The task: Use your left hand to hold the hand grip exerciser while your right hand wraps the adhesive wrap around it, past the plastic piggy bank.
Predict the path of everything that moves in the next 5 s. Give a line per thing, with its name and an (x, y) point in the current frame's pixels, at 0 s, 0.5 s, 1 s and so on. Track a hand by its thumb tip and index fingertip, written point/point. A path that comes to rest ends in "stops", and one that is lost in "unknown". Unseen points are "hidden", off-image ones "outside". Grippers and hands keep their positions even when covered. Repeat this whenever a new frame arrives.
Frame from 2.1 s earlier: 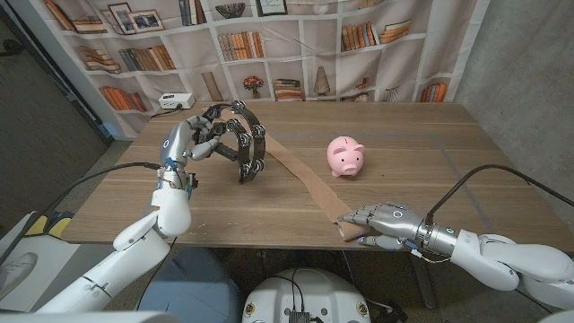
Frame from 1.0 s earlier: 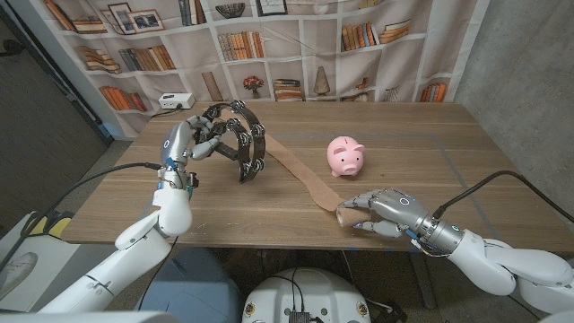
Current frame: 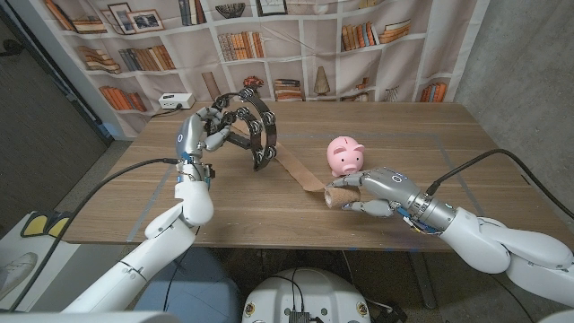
black tambourine with metal jingles: (248, 127) (256, 123) (264, 121) (273, 122) (283, 125) (291, 128) (295, 130) (300, 131) (306, 132) stops
tan adhesive bandage roll: (301, 173) (296, 170) (291, 167) (286, 164) (283, 158) (283, 153) (281, 147) (280, 141) (286, 133) (297, 124) (304, 114)
left robot hand: (230, 128)/(222, 116) (238, 127)/(231, 113) (246, 126)/(239, 113) (255, 127)/(247, 114) (265, 129)/(258, 116) (274, 133)/(267, 120) (279, 133)/(273, 120) (284, 134)/(278, 120) (288, 134)/(283, 120) stops
right robot hand: (343, 206)/(327, 185) (334, 201)/(319, 180) (327, 197)/(311, 176) (320, 195)/(304, 173) (318, 186)/(301, 163) (320, 174)/(305, 150) (318, 166)/(303, 139) (315, 157)/(301, 129) (320, 136)/(306, 109) (330, 114)/(318, 84) (337, 94)/(326, 63)

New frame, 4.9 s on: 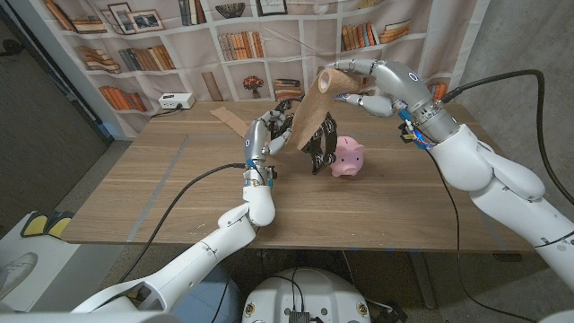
tan adhesive bandage roll: (302, 116) (309, 105) (316, 95) (322, 86) (324, 86) (326, 86) (328, 89) (329, 92) (329, 96) (325, 98) (316, 97)
right robot hand: (336, 97)/(325, 66) (342, 80)/(332, 47) (347, 63)/(339, 28) (353, 47)/(347, 11) (363, 37)/(354, 6) (372, 26)/(361, 0) (378, 31)/(373, 0) (383, 40)/(381, 10) (388, 49)/(388, 21) (387, 63)/(387, 37) (382, 78)/(382, 55)

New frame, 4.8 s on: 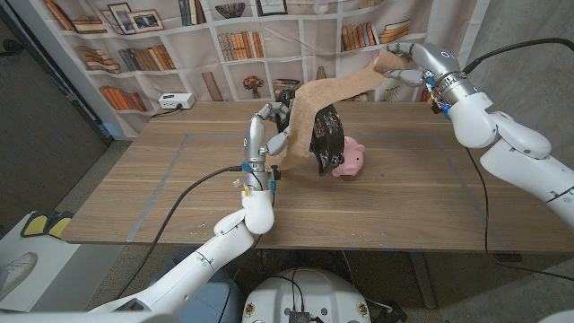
black tambourine with metal jingles: (314, 129) (310, 120) (303, 114) (299, 110) (294, 107) (290, 105) (284, 101) (281, 96) (279, 92) (276, 89) (277, 87)
tan adhesive bandage roll: (319, 98) (310, 97) (300, 100) (298, 106) (295, 110) (293, 114) (291, 114) (284, 112) (279, 111) stops
left robot hand: (290, 129)/(287, 109) (285, 126)/(283, 105) (279, 124)/(276, 104) (275, 123)/(272, 103) (273, 125)/(269, 104) (272, 127)/(266, 104) (268, 124)/(261, 101) (265, 119)/(257, 98) (263, 113)/(255, 93) (265, 103)/(250, 90) (265, 102)/(250, 88)
right robot hand: (385, 73)/(385, 48) (378, 87)/(377, 64) (371, 100)/(368, 78) (359, 111)/(355, 89) (350, 123)/(346, 100) (342, 135)/(338, 110) (336, 143)/(334, 118) (331, 151)/(329, 125) (325, 157)/(324, 132) (321, 162)/(319, 136) (321, 164)/(318, 138)

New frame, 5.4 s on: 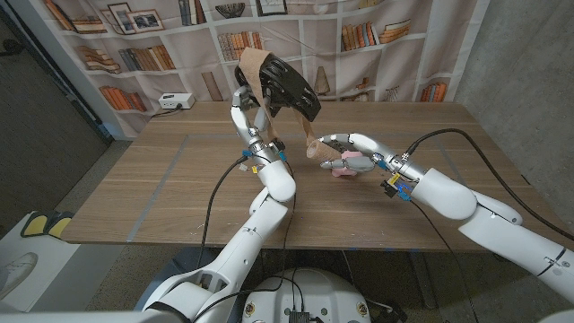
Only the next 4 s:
black tambourine with metal jingles: (278, 86) (291, 87) (302, 90) (309, 92) (306, 95) (300, 98) (299, 102) (305, 103) (310, 105)
tan adhesive bandage roll: (279, 109) (289, 104) (302, 104) (311, 105) (310, 108) (306, 111) (304, 111) (309, 109) (314, 107)
left robot hand: (264, 102)/(251, 88) (274, 104)/(264, 86) (285, 102)/(275, 85) (291, 101)/(280, 84) (288, 103)/(278, 86) (283, 106)/(274, 90) (281, 110)/(272, 93) (287, 110)/(279, 92) (292, 110)/(285, 92)
right robot hand: (321, 165)/(318, 139) (322, 161)/(320, 135) (332, 151)/(329, 126) (342, 139)/(340, 112) (346, 126)/(347, 98) (344, 115)/(346, 86) (339, 109)/(343, 79) (341, 105)/(345, 74) (343, 101)/(346, 69)

